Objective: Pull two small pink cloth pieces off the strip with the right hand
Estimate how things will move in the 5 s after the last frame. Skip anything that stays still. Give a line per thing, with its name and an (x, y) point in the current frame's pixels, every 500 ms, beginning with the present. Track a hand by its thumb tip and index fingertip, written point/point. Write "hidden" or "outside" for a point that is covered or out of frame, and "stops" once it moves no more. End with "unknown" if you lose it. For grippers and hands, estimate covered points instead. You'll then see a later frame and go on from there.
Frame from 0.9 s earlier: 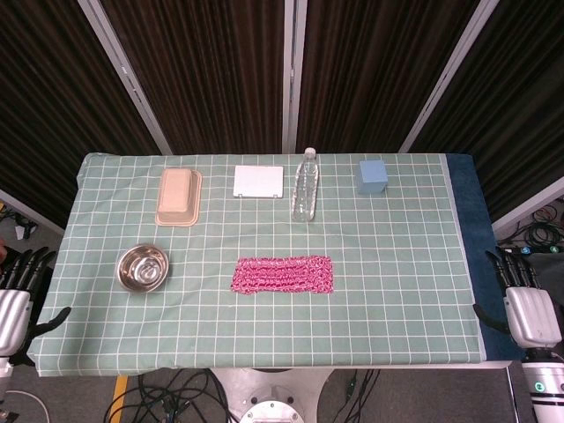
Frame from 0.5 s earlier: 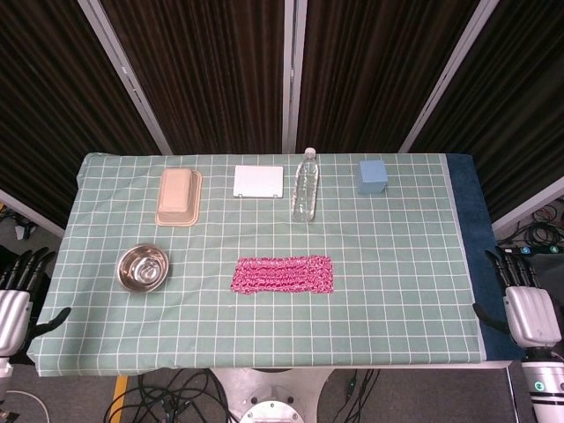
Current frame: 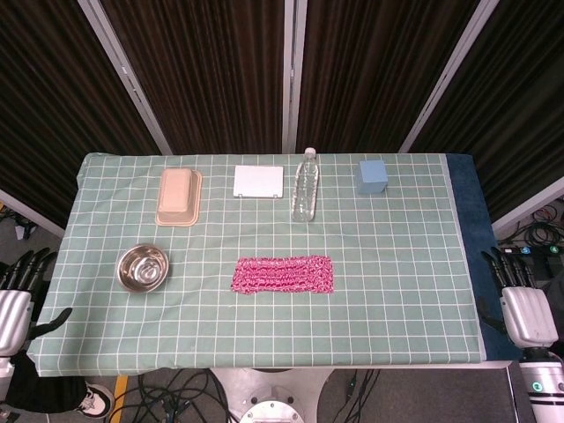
small pink patterned piece: (322, 275) (322, 275) (322, 275) (322, 275) (322, 275) (322, 275) (333, 275) (355, 276) (365, 277) (372, 278) (372, 278)
left robot hand: (71, 308)/(57, 253) (69, 310)/(54, 254) (67, 309)/(52, 253) (58, 309)/(42, 253) (54, 309)/(37, 253) (52, 309)/(35, 253) (50, 310)/(31, 254) (55, 309)/(36, 253) (55, 309)/(37, 253) (53, 309)/(35, 253) (50, 309)/(31, 252)
right robot hand: (478, 298)/(481, 252) (462, 286)/(448, 256) (412, 292)/(392, 266) (367, 290)/(347, 267) (345, 289)/(326, 267) (340, 288)/(323, 268) (351, 289)/(335, 268) (369, 290)/(353, 268) (366, 287)/(349, 263) (356, 284)/(338, 260) (344, 283)/(329, 261)

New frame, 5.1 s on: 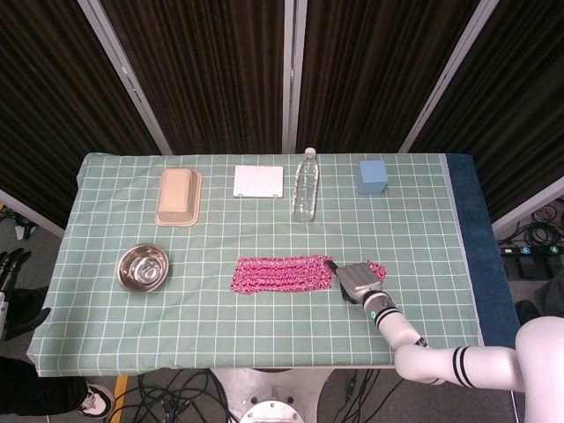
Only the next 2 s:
small pink patterned piece: (321, 272) (326, 277) (336, 297) (348, 312) (353, 318)
left robot hand: (49, 308)/(31, 252) (49, 309)/(30, 252) (51, 309)/(33, 253) (54, 308)/(36, 252) (60, 308)/(44, 251)
right robot hand: (342, 283)/(327, 262) (346, 290)/(331, 270) (358, 311)/(340, 290) (368, 315)/(351, 298) (403, 286)/(387, 261)

